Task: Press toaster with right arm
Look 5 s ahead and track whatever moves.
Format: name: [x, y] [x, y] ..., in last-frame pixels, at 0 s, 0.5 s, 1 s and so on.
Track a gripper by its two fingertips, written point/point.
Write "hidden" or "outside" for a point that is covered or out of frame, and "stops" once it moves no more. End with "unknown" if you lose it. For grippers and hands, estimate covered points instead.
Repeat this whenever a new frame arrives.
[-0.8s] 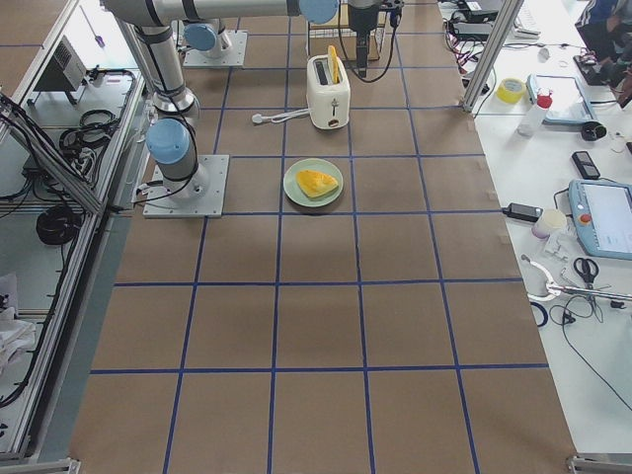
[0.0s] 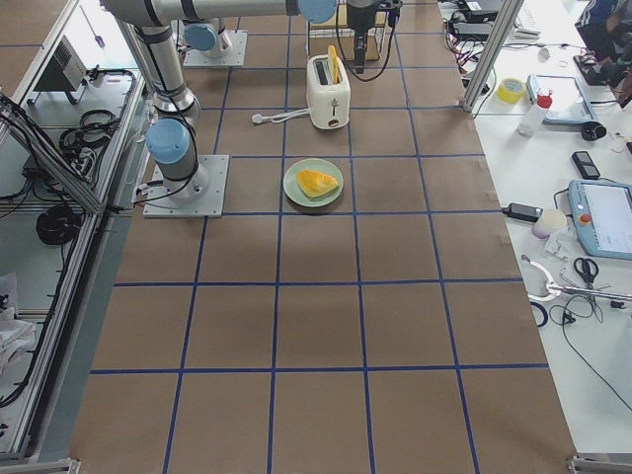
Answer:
robot gripper: [359, 74]/[359, 71] [351, 83]/[352, 81] [343, 92]/[345, 92] [336, 101]/[339, 101] [335, 107]/[338, 107] [336, 112]/[339, 112] [337, 117]/[340, 117] [337, 119]/[340, 119] [338, 122]/[341, 122] [339, 124]/[342, 124] [343, 117]/[346, 116]

